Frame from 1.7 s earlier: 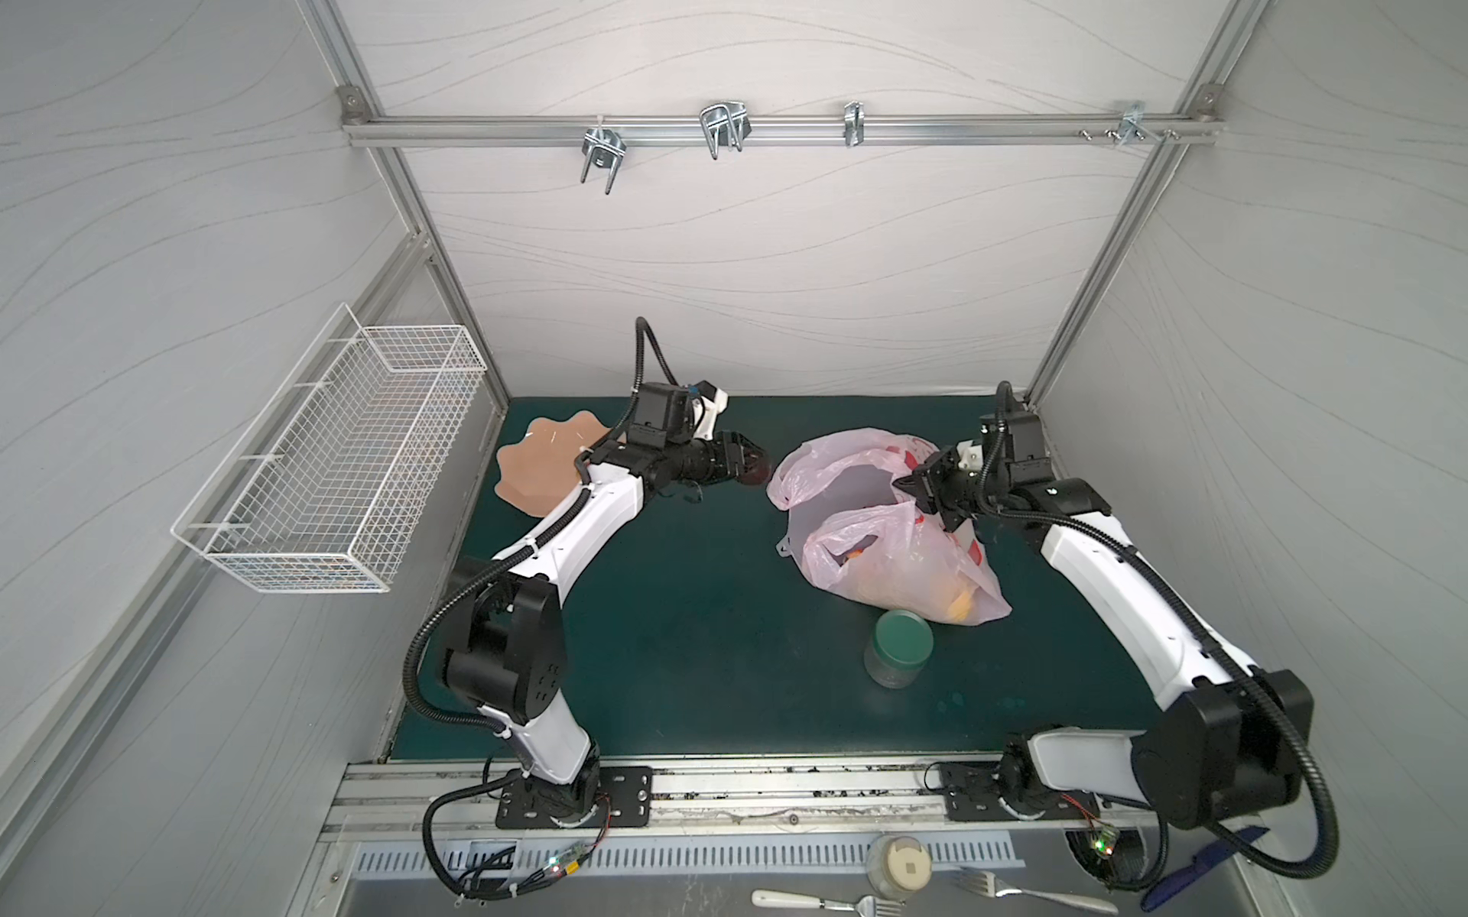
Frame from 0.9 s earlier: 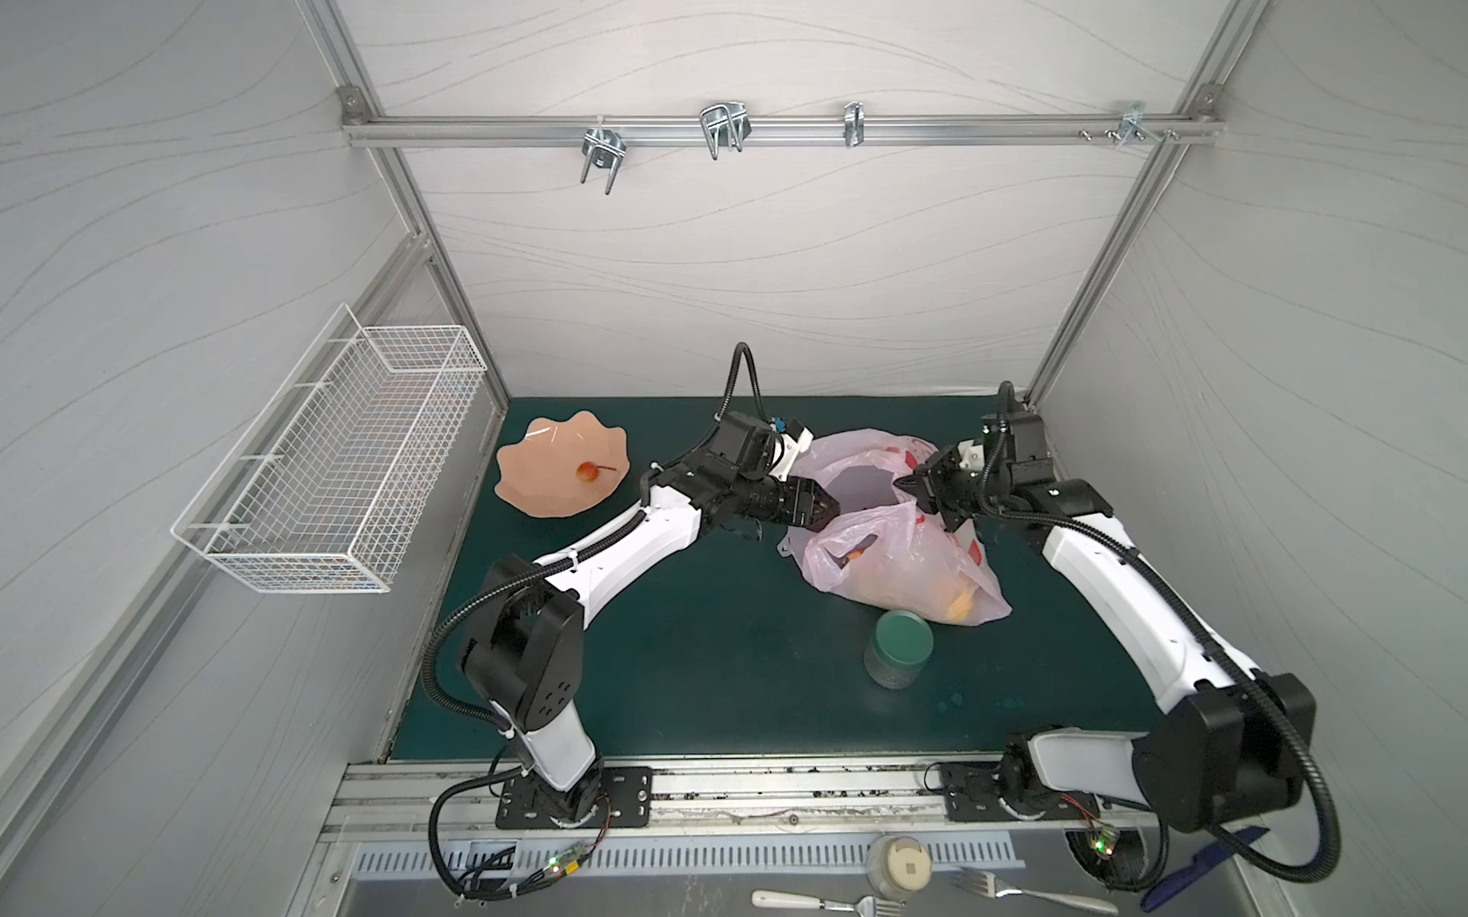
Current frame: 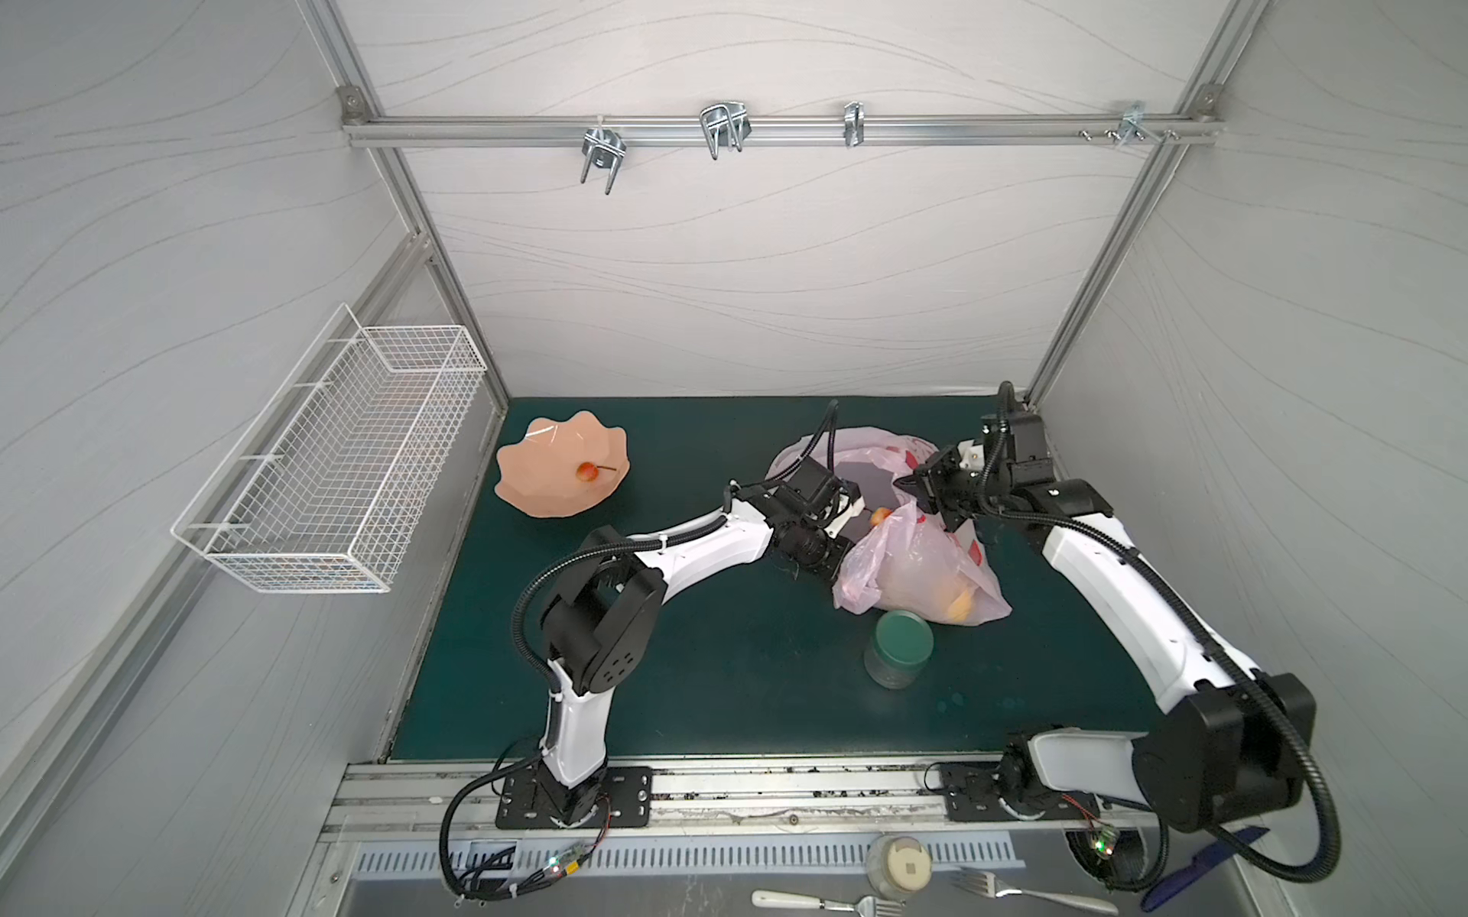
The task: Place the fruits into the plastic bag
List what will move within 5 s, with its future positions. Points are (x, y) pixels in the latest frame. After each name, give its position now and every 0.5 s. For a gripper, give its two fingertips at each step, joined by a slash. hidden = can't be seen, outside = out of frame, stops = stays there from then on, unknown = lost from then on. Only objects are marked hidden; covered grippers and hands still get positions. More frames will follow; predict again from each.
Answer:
robot's left gripper: (837, 565)/(860, 576) (864, 535)/(887, 545) (885, 524)/(910, 530) (876, 524)/(917, 532) (856, 521)/(897, 526) (808, 525)/(850, 533) (683, 495)/(730, 494) (595, 483)/(633, 472) (557, 480)/(589, 470) (569, 483)/(599, 474) (570, 476)/(600, 467)

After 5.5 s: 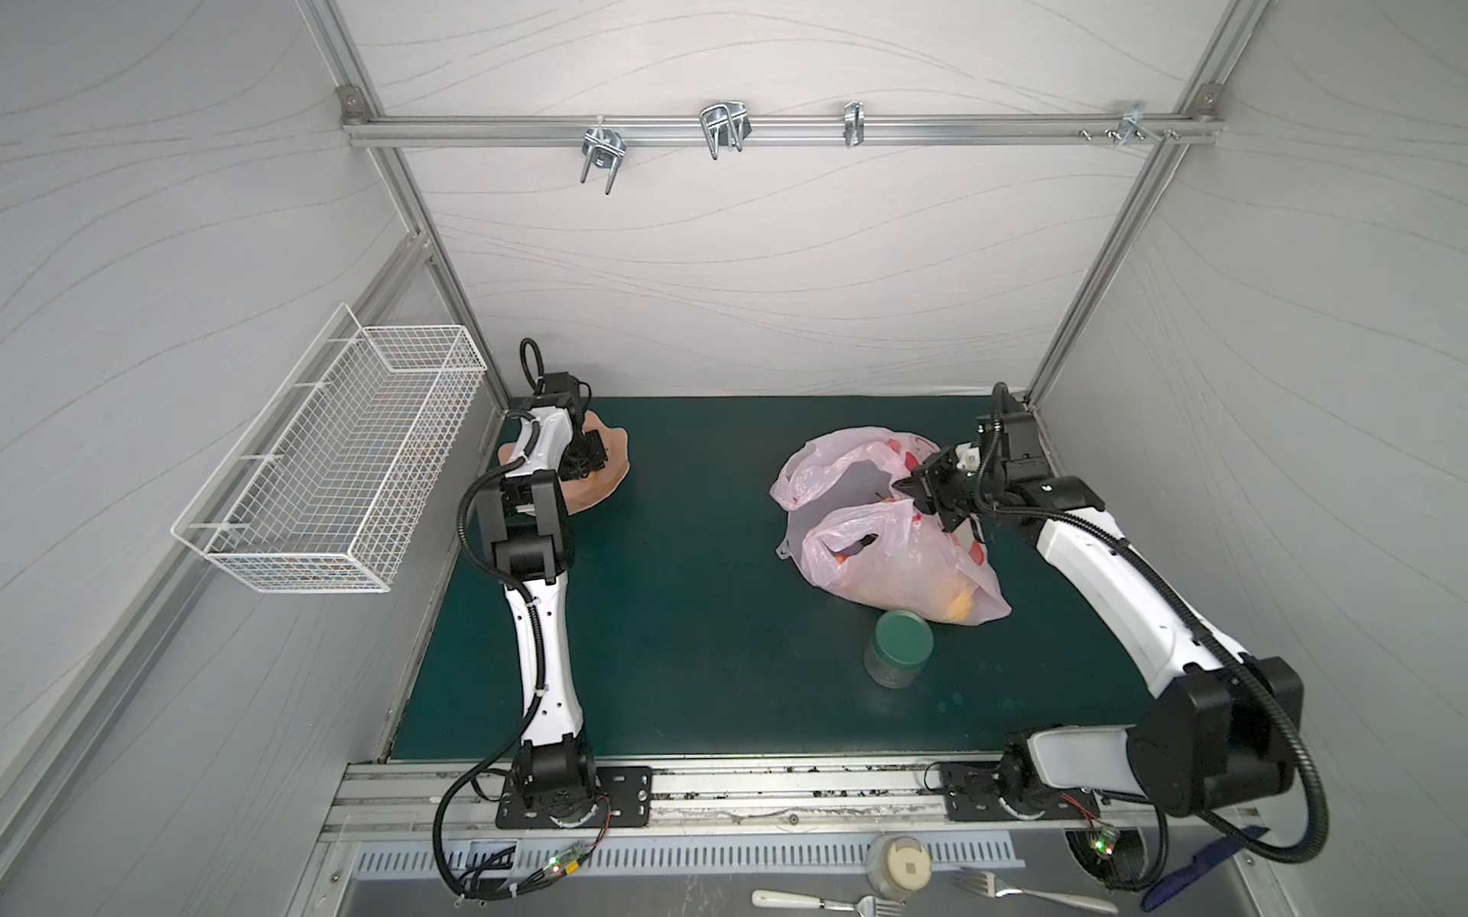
small orange-red cherry: hidden hidden hidden (714, 474) (759, 511) hidden hidden hidden hidden hidden hidden
robot's left gripper: (581, 476)/(598, 470) (579, 458)/(597, 452) (609, 441)/(627, 436) (711, 478)/(729, 483) (773, 520)/(788, 530) (826, 513)/(841, 522) (885, 512)/(901, 518) (859, 521)/(897, 529) (809, 481)/(846, 491) (795, 485)/(829, 507) (809, 495)/(838, 520)

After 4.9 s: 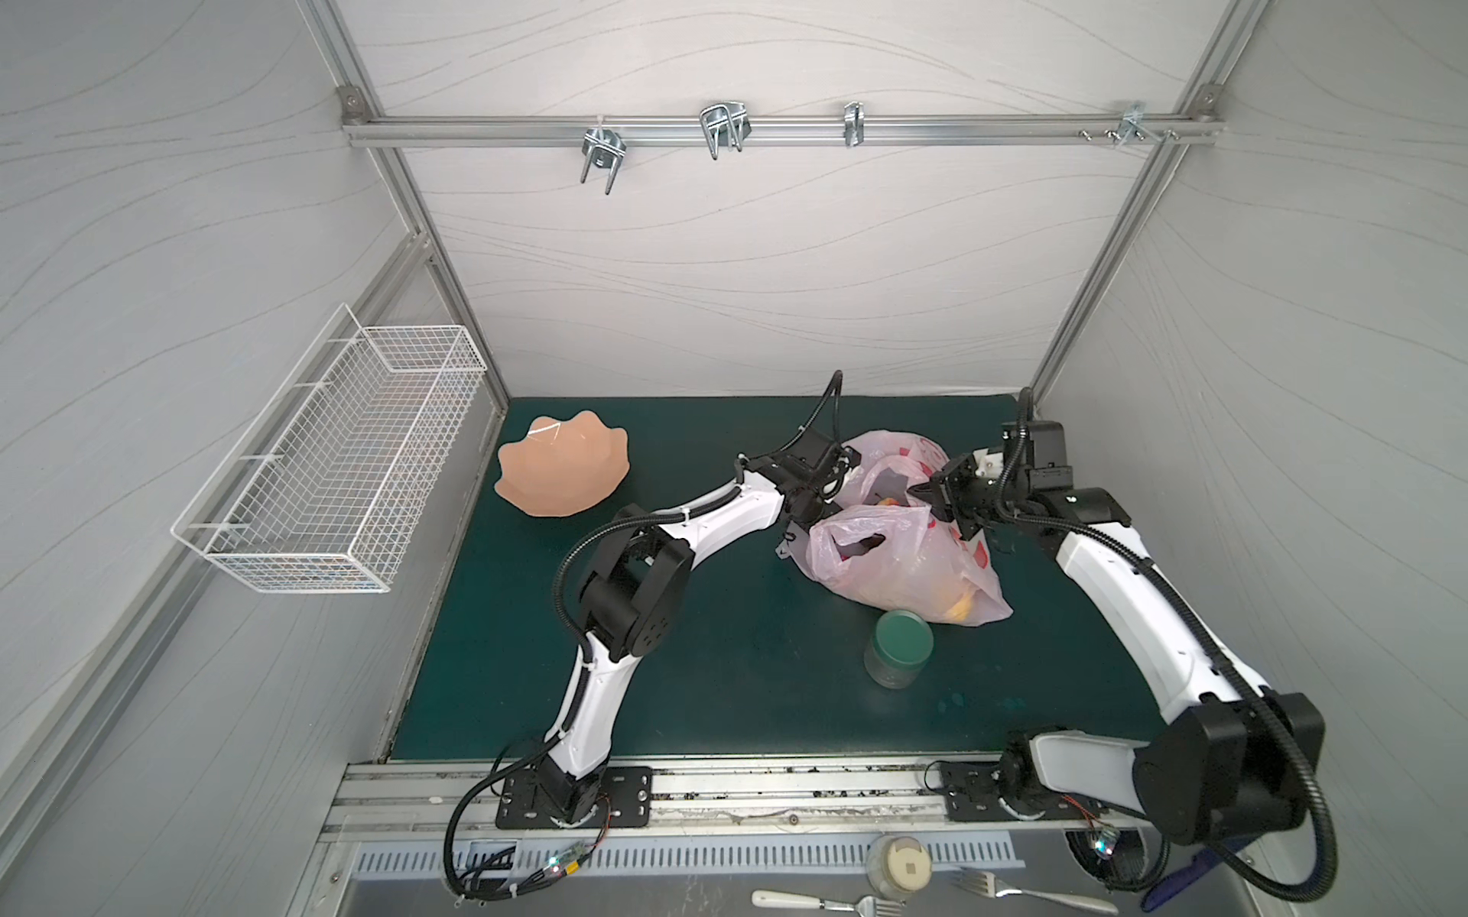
pink plastic bag: (890, 530) (891, 530) (892, 530) (892, 532) (890, 536) (890, 540) (872, 525) (805, 477) (795, 477) (799, 481) (818, 493)
robot's left gripper: (806, 500)/(839, 528) (790, 484)/(791, 484) (803, 473)/(803, 473) (806, 483)/(807, 483) (794, 484)/(795, 484) (793, 487)/(793, 487) (780, 459)/(780, 459) (759, 322)/(759, 321) (749, 357)/(749, 357) (776, 372)/(776, 372) (774, 370)/(783, 359)
robot's right gripper: (910, 490)/(910, 491) (922, 489)/(923, 491) (927, 451)/(942, 470) (891, 431)/(932, 431) (830, 513)/(862, 484) (839, 537)/(861, 513) (839, 477)/(840, 476) (883, 410)/(883, 410) (894, 471)/(894, 471) (890, 460)/(891, 460) (890, 460)/(896, 459)

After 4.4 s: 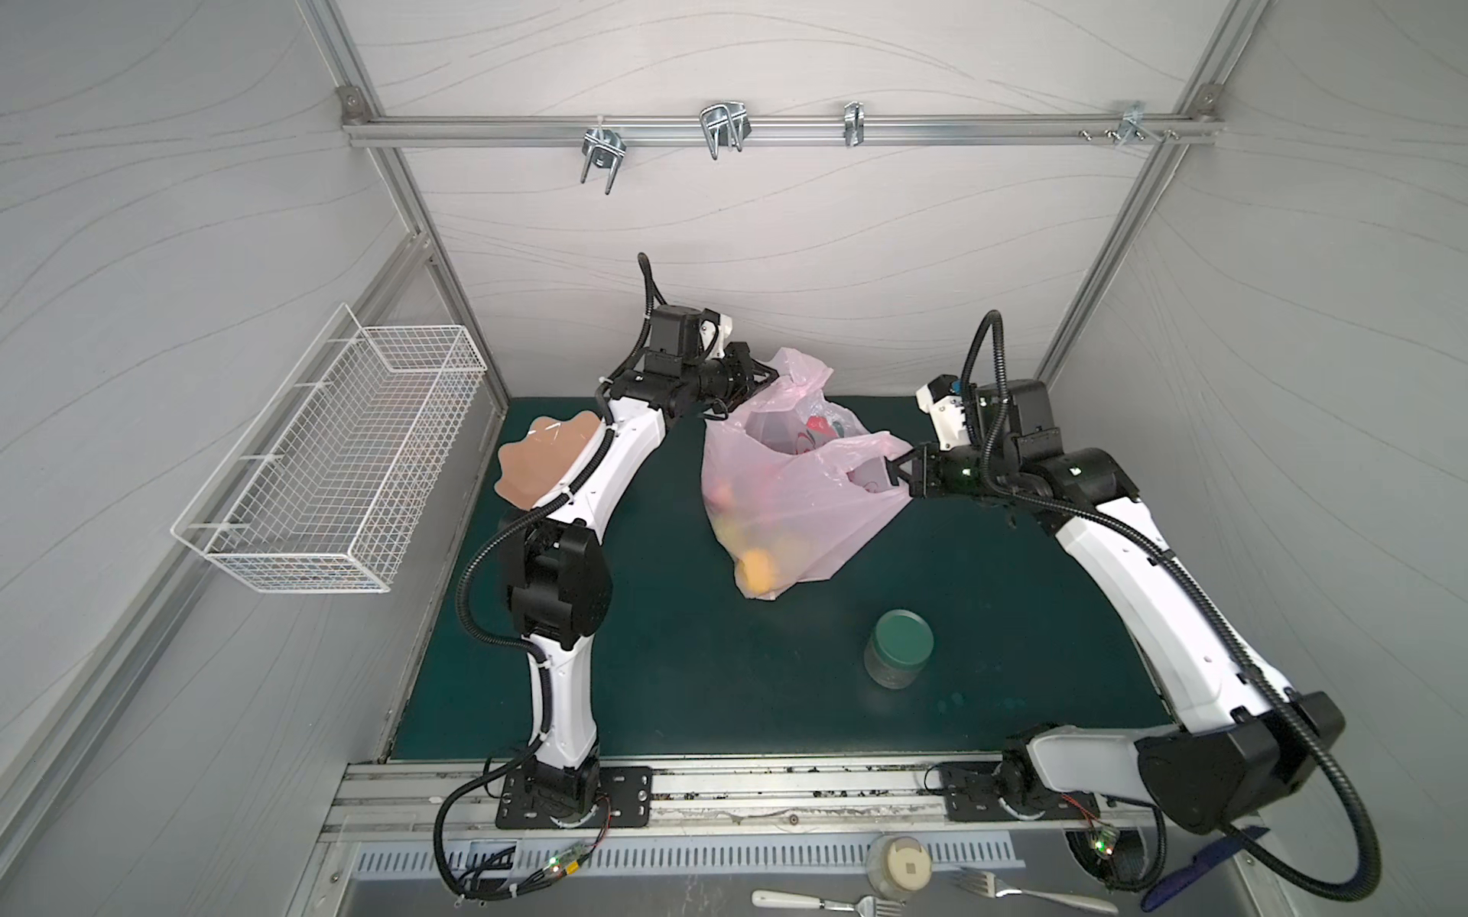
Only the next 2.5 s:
pink plastic bag: (796, 479) (816, 491) (833, 500) (845, 502) stops
robot's left gripper: (775, 374)/(775, 374) (777, 367)/(781, 363) (717, 370)/(739, 334) (626, 420)/(659, 386) (543, 540)/(593, 517) (584, 534)/(635, 529)
robot's right gripper: (890, 466)/(891, 466) (893, 456)/(895, 455) (889, 439)/(935, 436) (982, 411)/(1037, 427) (1006, 513)/(1056, 544) (955, 502)/(1008, 511)

